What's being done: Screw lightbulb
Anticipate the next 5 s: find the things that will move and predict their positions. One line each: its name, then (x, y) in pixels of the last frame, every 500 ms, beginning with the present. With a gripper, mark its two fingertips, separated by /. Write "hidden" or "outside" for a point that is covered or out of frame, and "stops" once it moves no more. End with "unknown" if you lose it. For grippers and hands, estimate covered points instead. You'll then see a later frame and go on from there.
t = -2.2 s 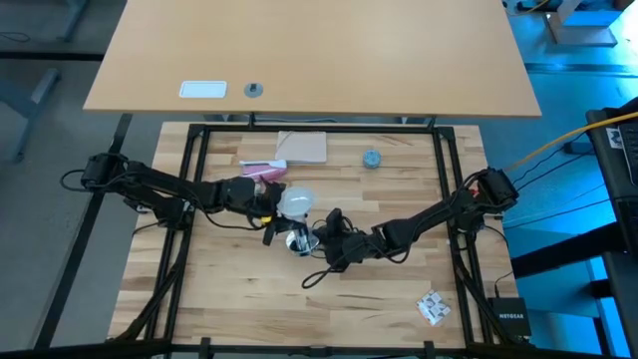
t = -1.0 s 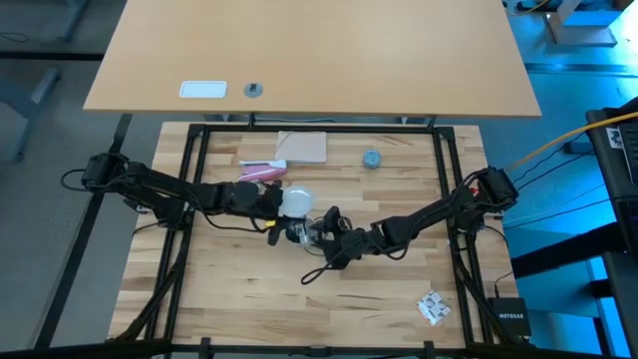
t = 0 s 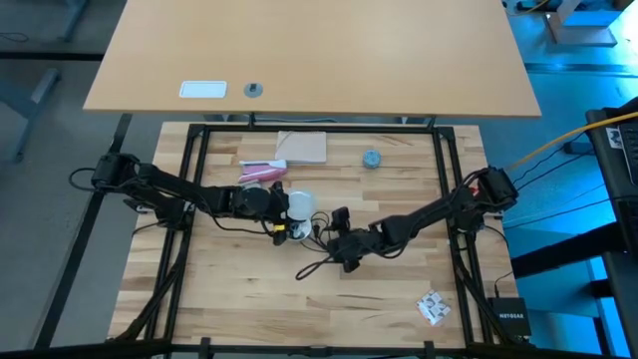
white light bulb: (300, 207) (300, 202) (301, 206) (299, 221) (298, 227) (299, 224) (301, 208) (302, 203) (302, 202) (301, 205) (300, 214)
chrome lamp base with black cord: (299, 227) (301, 222) (300, 225) (298, 239) (296, 246) (299, 244) (306, 237) (308, 235) (309, 235) (308, 239) (307, 246)
robot's left gripper: (304, 210)/(305, 220) (304, 205)/(306, 214) (305, 207)/(306, 217) (304, 226)/(304, 236) (304, 231)/(303, 241) (304, 230)/(303, 240) (310, 217)/(311, 225) (312, 213)/(313, 221) (312, 213)/(313, 220) (312, 218)/(312, 226) (313, 226)/(311, 236)
robot's right gripper: (326, 245)/(323, 229) (329, 254)/(325, 237) (330, 253)/(327, 238) (327, 229)/(326, 219) (321, 221)/(320, 212) (322, 226)/(321, 217) (328, 241)/(327, 234) (322, 249)/(320, 241) (319, 252)/(318, 244) (320, 247)/(319, 242) (319, 246)/(319, 241)

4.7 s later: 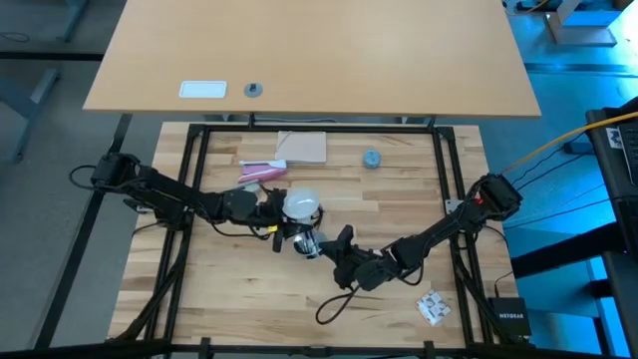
white light bulb: (301, 206) (299, 219) (283, 239) (273, 250) (273, 250) (280, 239) (292, 217) (298, 202) (297, 205) stops
chrome lamp base with black cord: (308, 240) (306, 250) (300, 263) (296, 271) (296, 271) (301, 263) (308, 245) (311, 233) (310, 238) stops
robot's left gripper: (313, 220)/(312, 229) (311, 235)/(307, 244) (302, 254)/(295, 263) (293, 263)/(284, 272) (294, 262)/(285, 271) (301, 253)/(292, 263) (311, 226)/(305, 236) (314, 212)/(310, 221) (313, 218)/(309, 227) stops
robot's right gripper: (319, 247)/(319, 243) (318, 249)/(317, 245) (313, 258)/(312, 254) (309, 258)/(308, 254) (310, 259)/(308, 253) (311, 256)/(310, 246) (321, 251)/(320, 244) (320, 254)/(318, 247) (311, 257)/(308, 247) stops

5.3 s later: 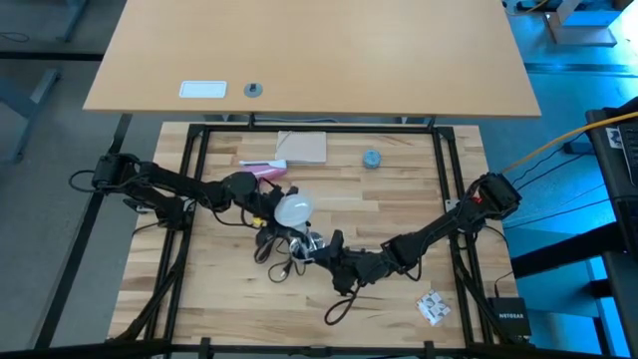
white light bulb: (294, 212) (289, 220) (288, 219) (294, 207) (300, 194) (300, 195) (300, 196) (298, 200) (292, 210) (291, 213) (296, 207)
chrome lamp base with black cord: (306, 244) (302, 249) (301, 248) (305, 237) (310, 226) (309, 229) (308, 230) stops
robot's left gripper: (309, 230)/(303, 239) (299, 244)/(290, 252) (299, 245)/(290, 253) (300, 242)/(292, 250) (313, 206)/(311, 214) (313, 209)/(311, 216) (313, 210)/(311, 217) (313, 211)/(310, 219) (306, 228)/(299, 237) (298, 239)/(289, 247) (299, 239)/(291, 247)
robot's right gripper: (310, 257)/(309, 253) (310, 256)/(309, 253) (313, 248)/(311, 244) (317, 241)/(315, 234) (317, 252)/(315, 245) (311, 250)/(308, 240) (309, 250)/(307, 243) (311, 245)/(309, 240) (311, 249)/(309, 244) (318, 234)/(316, 230) (323, 224)/(321, 220)

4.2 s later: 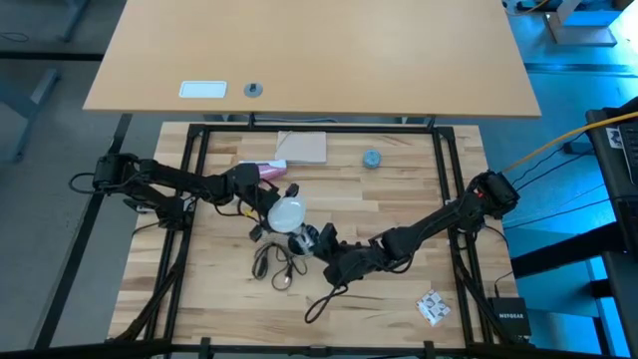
white light bulb: (288, 216) (293, 210) (298, 204) (303, 195) (304, 184) (304, 183) (304, 183) (302, 185) (296, 202) (286, 217) (283, 223)
chrome lamp base with black cord: (303, 239) (303, 234) (304, 229) (305, 223) (307, 218) (307, 220) (307, 221) (309, 222) (305, 231) (300, 241) (294, 248)
robot's left gripper: (303, 233)/(295, 242) (296, 241)/(288, 249) (305, 230)/(298, 239) (313, 201)/(311, 209) (312, 198)/(312, 204) (313, 197)/(314, 203) (314, 198)/(314, 204) (314, 200)/(313, 207) (310, 217)/(305, 226) (301, 232)/(292, 241) (296, 239)/(287, 247)
robot's right gripper: (312, 247)/(310, 243) (322, 226)/(320, 222) (321, 228)/(319, 224) (322, 237)/(320, 233) (322, 242)/(318, 233) (317, 244)/(312, 232) (315, 236)/(311, 225) (318, 235)/(316, 230) (321, 236)/(318, 231) (319, 234)/(316, 229) (315, 223)/(312, 218)

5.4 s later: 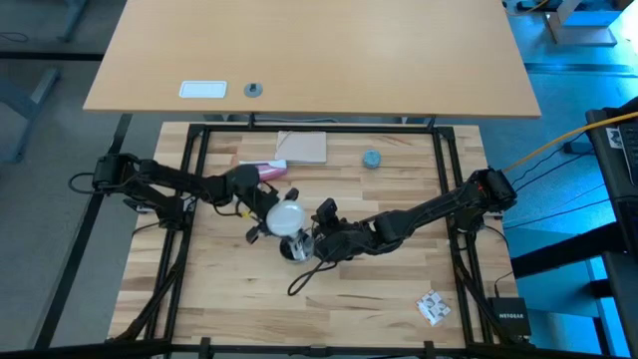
white light bulb: (286, 220) (292, 204) (298, 187) (301, 179) (300, 183) (297, 192) (290, 204) (287, 209) (292, 204) (299, 184) (301, 182)
chrome lamp base with black cord: (296, 245) (300, 234) (305, 222) (307, 217) (307, 220) (307, 223) (306, 227) (304, 230) (302, 229) (305, 219) (308, 220)
robot's left gripper: (301, 232)/(293, 240) (311, 200)/(309, 208) (311, 194)/(310, 200) (312, 195)/(312, 200) (313, 200)/(311, 206) (311, 207)/(307, 216) (305, 220)/(298, 229) (303, 223)/(295, 232) (308, 211)/(303, 221) (310, 197)/(308, 203) (311, 199)/(311, 203)
robot's right gripper: (316, 226)/(312, 217) (325, 229)/(319, 218) (316, 232)/(311, 219) (313, 234)/(308, 222) (312, 232)/(310, 227) (314, 233)/(312, 228) (315, 234)/(312, 230) (314, 237)/(309, 233) (316, 240)/(308, 227) (315, 240)/(308, 229) (309, 236)/(303, 224)

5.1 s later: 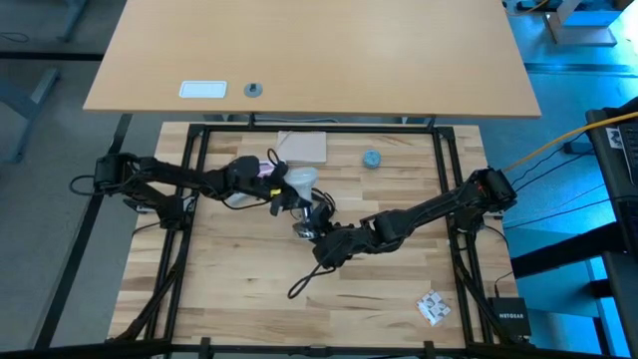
white light bulb: (301, 182) (297, 190) (292, 198) (288, 206) (290, 202) (293, 197) (295, 192) (300, 180) stops
robot's left gripper: (312, 200)/(311, 204) (313, 202)/(311, 209) (310, 214)/(305, 223) (306, 221)/(299, 231) (303, 225)/(296, 234) (306, 219)/(300, 229) (309, 202)/(305, 211) (311, 196)/(309, 202) (314, 196)/(313, 202) (315, 202)/(313, 208) (314, 202)/(313, 208)

